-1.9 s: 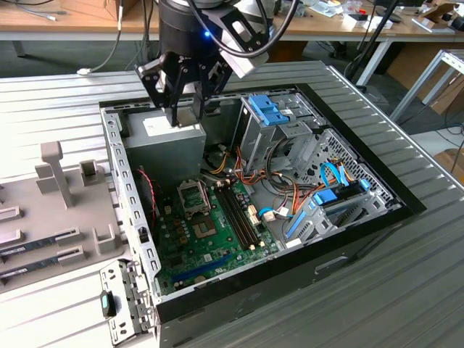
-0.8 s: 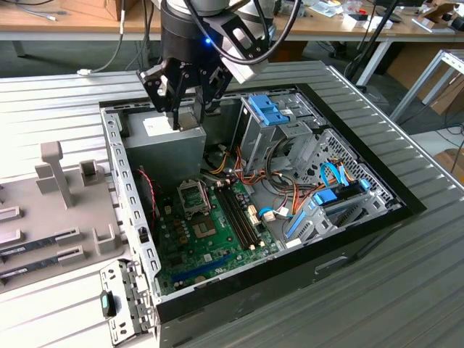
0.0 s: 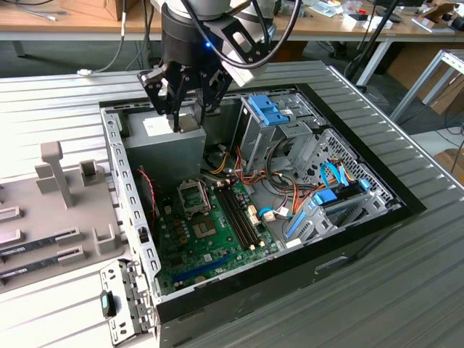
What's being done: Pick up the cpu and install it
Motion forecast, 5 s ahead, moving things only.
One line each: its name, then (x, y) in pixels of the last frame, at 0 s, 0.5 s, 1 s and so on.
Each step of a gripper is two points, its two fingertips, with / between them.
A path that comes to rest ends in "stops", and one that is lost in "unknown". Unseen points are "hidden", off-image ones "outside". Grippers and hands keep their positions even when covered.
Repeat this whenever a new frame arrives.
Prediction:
silver square CPU: (188, 123) (189, 126) (190, 129) (190, 132) (191, 135) (191, 137) (192, 140) (193, 143) (193, 145) (194, 148) (194, 149)
gripper: (197, 122)/(175, 128) (197, 124)/(176, 130) (199, 128)/(177, 133) (200, 130)/(178, 136) (200, 133)/(179, 139) (201, 136)/(179, 142) (202, 139)/(180, 145) (202, 141)/(180, 148) (203, 144)/(181, 150) (203, 146)/(181, 152) (204, 148)/(182, 154)

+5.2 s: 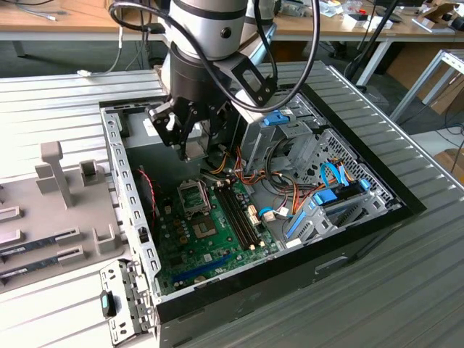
silver square CPU: (194, 150) (195, 152) (195, 154) (196, 156) (197, 159) (198, 161) (198, 162) (198, 164) (199, 165) stops
gripper: (204, 148)/(182, 155) (204, 151)/(183, 157) (205, 152)/(183, 159) (205, 154)/(184, 161) (206, 157)/(185, 164) (207, 159)/(185, 165) (207, 160)/(186, 167) (207, 162)/(186, 169) (208, 163)/(186, 170) (208, 165)/(187, 172) (209, 166)/(187, 173)

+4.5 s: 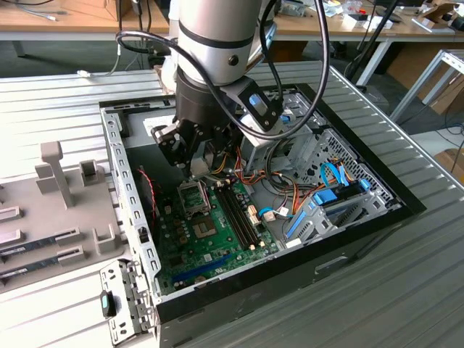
silver square CPU: (199, 167) (200, 168) (200, 169) (201, 170) (201, 171) (202, 173) (203, 174) (203, 175) (205, 177) (208, 178) (211, 179)
gripper: (208, 165)/(187, 172) (209, 166)/(187, 173) (209, 167)/(188, 175) (210, 168)/(188, 176) (210, 170)/(189, 177) (211, 171)/(190, 178) (211, 172)/(190, 179) (212, 173)/(191, 180) (214, 175)/(193, 182) (216, 176)/(195, 184) (219, 177)/(199, 184)

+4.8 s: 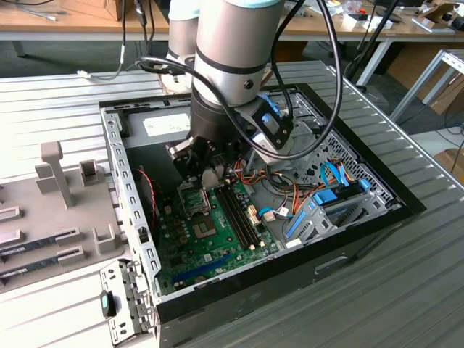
silver square CPU: (210, 178) (213, 179) (215, 180) (218, 180) (220, 181) (222, 181) (224, 182) (226, 182) (228, 183) (232, 183) (235, 184)
gripper: (218, 177)/(197, 184) (221, 177)/(201, 184) (223, 177)/(203, 184) (225, 177)/(205, 185) (227, 178)/(208, 185) (230, 178)/(210, 185) (232, 178)/(212, 186) (234, 179)/(214, 186) (236, 179)/(217, 186) (238, 180)/(219, 187) (240, 180)/(221, 187)

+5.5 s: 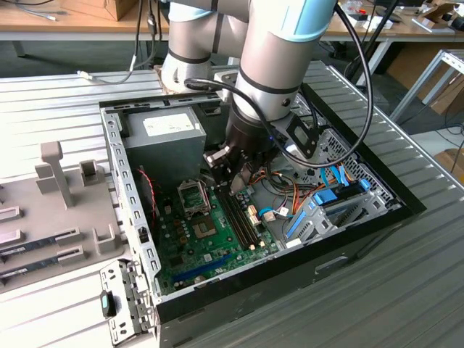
silver square CPU: (238, 184) (241, 185) (244, 185) (246, 186) (249, 186) (251, 187) (254, 187) (256, 188) (254, 189) (253, 191) (251, 192)
gripper: (244, 181)/(226, 188) (249, 182)/(231, 189) (251, 183)/(233, 190) (253, 183)/(235, 190) (254, 184)/(237, 191) (257, 184)/(240, 191) (259, 185)/(242, 192) (261, 185)/(244, 192) (263, 185)/(246, 192) (262, 187)/(246, 194) (256, 189)/(239, 196)

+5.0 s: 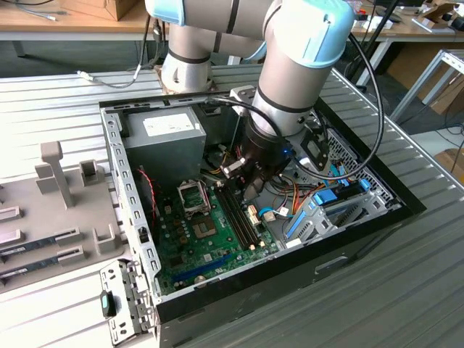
silver square CPU: (251, 192) (241, 195) (235, 196) (234, 196) (233, 197) (232, 197) (232, 198) (231, 198) (230, 200) stops
gripper: (256, 189)/(239, 196) (245, 192)/(228, 199) (242, 193)/(224, 200) (241, 193)/(223, 200) (240, 194)/(222, 201) (240, 194)/(222, 201) (239, 194)/(221, 201) (238, 194)/(220, 202) (237, 195)/(219, 202) stops

